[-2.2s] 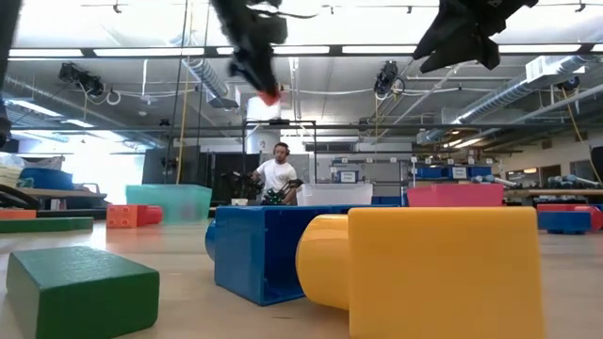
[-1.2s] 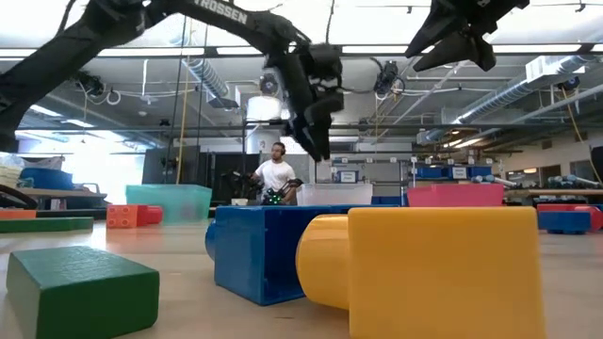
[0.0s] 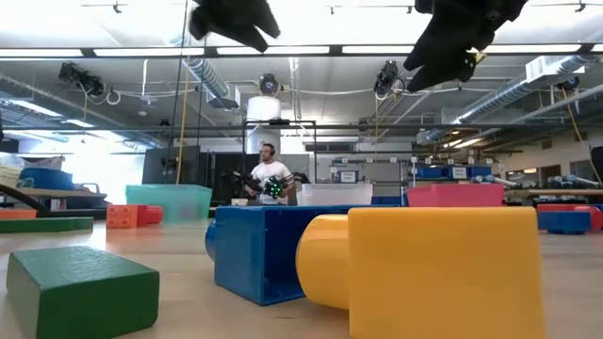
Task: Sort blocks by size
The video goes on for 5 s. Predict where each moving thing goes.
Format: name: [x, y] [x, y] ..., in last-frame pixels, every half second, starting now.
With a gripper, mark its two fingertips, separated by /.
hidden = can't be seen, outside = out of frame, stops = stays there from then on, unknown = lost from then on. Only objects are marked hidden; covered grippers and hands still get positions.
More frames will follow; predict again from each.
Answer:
small blue brick: [564, 222] [564, 222] [564, 222] [564, 222] [564, 222] [511, 179] [445, 124] [360, 135] hidden hidden hidden
robot's left gripper: [267, 51]/[279, 38] [234, 50]/[244, 37] [210, 47]/[213, 29] [190, 43]/[178, 16] [193, 33]/[180, 1] [193, 32]/[181, 0] [196, 35]/[186, 4] [199, 39]/[191, 9] [199, 38]/[191, 8] [209, 24]/outside outside
robot's right gripper: [407, 72]/[409, 92] [452, 111]/[452, 122] [513, 184]/[542, 178] [540, 208]/[581, 203] [542, 238]/[584, 234] [544, 235]/[563, 232] [428, 129]/[440, 135] [332, 132]/[341, 135] [326, 179]/[338, 181] [335, 134]/[355, 141] [394, 55]/[420, 69]

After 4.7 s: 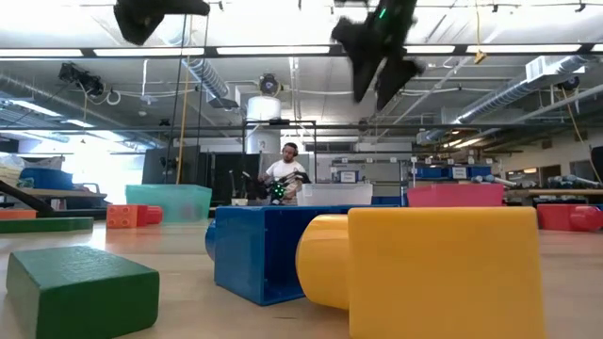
small blue brick: hidden hidden hidden hidden hidden hidden hidden hidden [189, 18] [285, 78] [317, 113]
robot's left gripper: [209, 8]/outside outside outside outside outside outside outside outside [179, 18]/outside [299, 95]/[307, 87] [331, 128]/[337, 122]
robot's right gripper: [358, 103]/[379, 110] [430, 32]/[459, 53] outside/[555, 16] outside outside outside outside outside outside outside [510, 110]/[527, 141]

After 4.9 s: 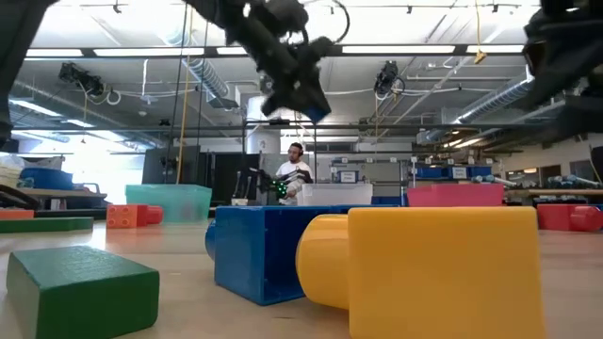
robot's left gripper: [324, 119]/[331, 114] [332, 158]/[340, 152] [329, 159]/[338, 153] [345, 87]/[355, 77] [336, 62]/[350, 46] [297, 25]/outside [298, 20]/outside [300, 21]/outside [300, 21]/outside [300, 21]/outside [304, 16]/outside
robot's right gripper: [524, 113]/[540, 145] [491, 112]/[509, 141] [494, 114]/[506, 142] [524, 95]/[530, 128] outside outside outside outside outside outside outside

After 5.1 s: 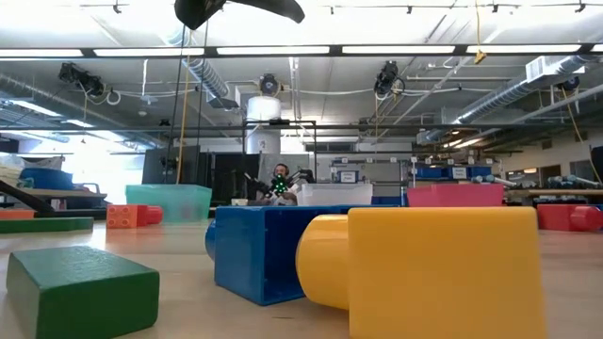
flat purple block: hidden hidden hidden [586, 130] [461, 89] [438, 145] hidden hidden hidden hidden hidden
robot's left gripper: [304, 16]/outside [304, 16]/outside [306, 14]/outside [320, 35]/[332, 12] [299, 86]/[306, 71] [237, 88]/[240, 75] [215, 89]/[217, 78] [215, 90]/[216, 78] [219, 83]/[220, 72] stops
robot's right gripper: outside outside outside [592, 137]/[589, 146] [440, 91]/[446, 98] [427, 147]/[436, 149] [429, 187]/[443, 188] [417, 158]/[432, 164] [403, 131]/[410, 140] [410, 181]/[400, 187] [396, 233]/[382, 231]

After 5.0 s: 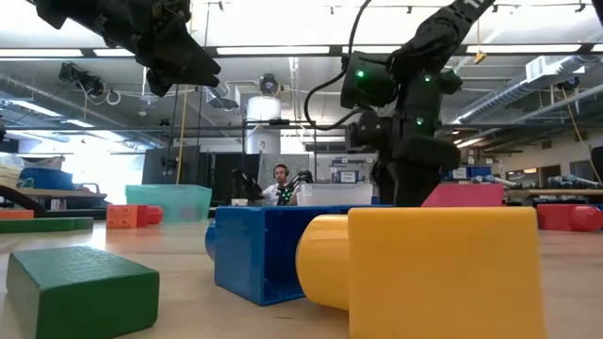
yellow studded block: hidden [381, 193] [339, 62] [306, 23] [303, 20] [303, 21] [302, 22] [301, 22] [259, 36] [208, 91] [185, 145]
robot's left gripper: [219, 83]/[220, 71] [219, 84]/[221, 72] [240, 37]/[242, 28] [277, 29]/[283, 29] [284, 36]/[295, 36] [288, 31]/[302, 29] [300, 31]/[315, 29] [303, 31]/[311, 29] [272, 32]/[281, 33] [196, 105]/[206, 103] [182, 168]/[192, 167]
robot's right gripper: [396, 233]/[382, 231] [384, 201]/[378, 202] [327, 48]/[335, 76] [300, 1]/[299, 39] outside/[295, 35] outside/[294, 35] outside/[293, 36] [295, 1]/[293, 41] [302, 27]/[303, 67] [326, 119]/[343, 142] [323, 115]/[340, 139]

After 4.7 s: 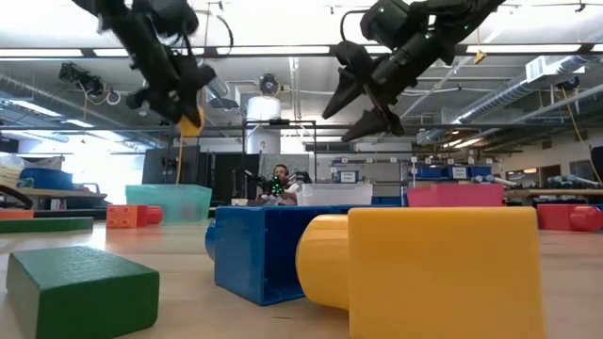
yellow studded block: [191, 121] [181, 162] [175, 193] [173, 210] stops
robot's left gripper: [189, 131]/[199, 128] [176, 181]/[188, 180] [173, 182]/[187, 183] [189, 160]/[202, 159] [215, 129]/[227, 125] [243, 92]/[250, 79] [279, 50]/[270, 29] [346, 107]/[336, 98] [353, 113]/[342, 96] [310, 140]/[261, 137] [307, 165]/[221, 166]
robot's right gripper: [324, 118]/[342, 140] [323, 115]/[340, 139] [323, 116]/[340, 139] [325, 119]/[342, 140] [392, 153]/[408, 159] [446, 133]/[458, 141] [462, 126]/[468, 137] [474, 122]/[475, 135] [482, 118]/[481, 133] stops

